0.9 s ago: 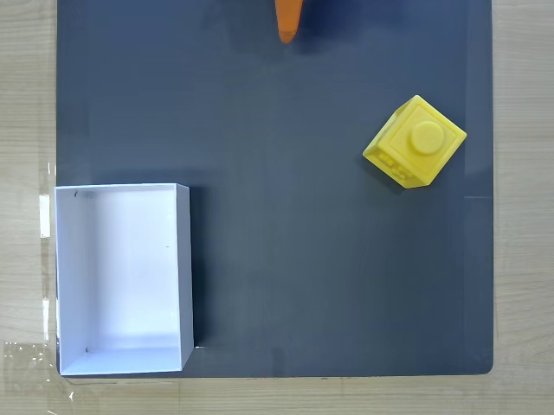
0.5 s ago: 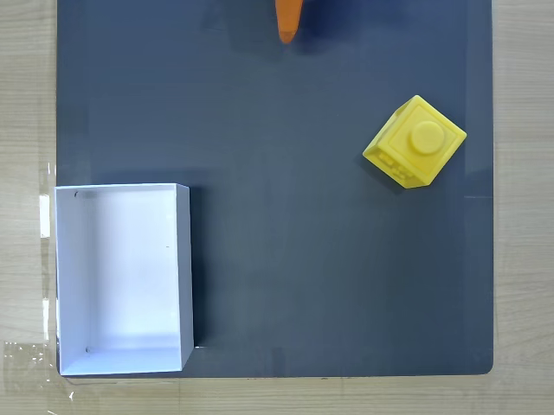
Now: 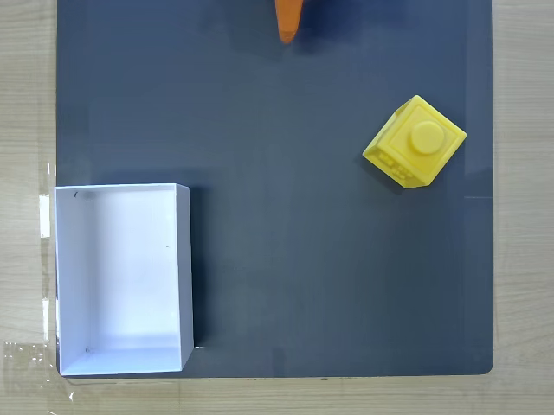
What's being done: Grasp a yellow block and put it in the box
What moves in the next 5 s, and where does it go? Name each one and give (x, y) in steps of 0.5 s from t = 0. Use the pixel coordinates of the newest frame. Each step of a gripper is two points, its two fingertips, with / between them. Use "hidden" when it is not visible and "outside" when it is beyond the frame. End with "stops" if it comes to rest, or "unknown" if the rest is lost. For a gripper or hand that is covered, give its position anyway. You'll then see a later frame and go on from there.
yellow block: (414, 143) (414, 143) (414, 143) (414, 143) (414, 143) (412, 141) (411, 139) (408, 210) (181, 329) (113, 318) (124, 296)
gripper: (285, 43)/(285, 43) (285, 43)/(285, 43) (290, 73)/(290, 74) (350, 121)/(351, 122) (380, 95)/(463, 143) (370, 125)/(443, 165) (375, 129)/(411, 148) (397, 179)/(442, 202) (205, 308)/(219, 360) (100, 286)/(90, 334) (136, 271)/(132, 313)

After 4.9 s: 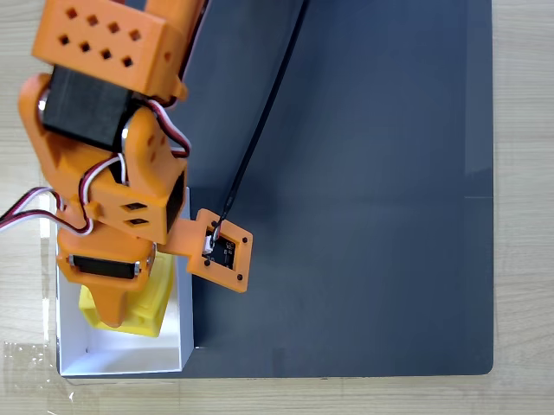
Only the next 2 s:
yellow block: (126, 293) (113, 306) (119, 304) stops
gripper: (132, 272)/(127, 314) (133, 270)/(131, 341) (168, 269)/(165, 319) (308, 96)/(310, 98) (278, 86)/(279, 87)

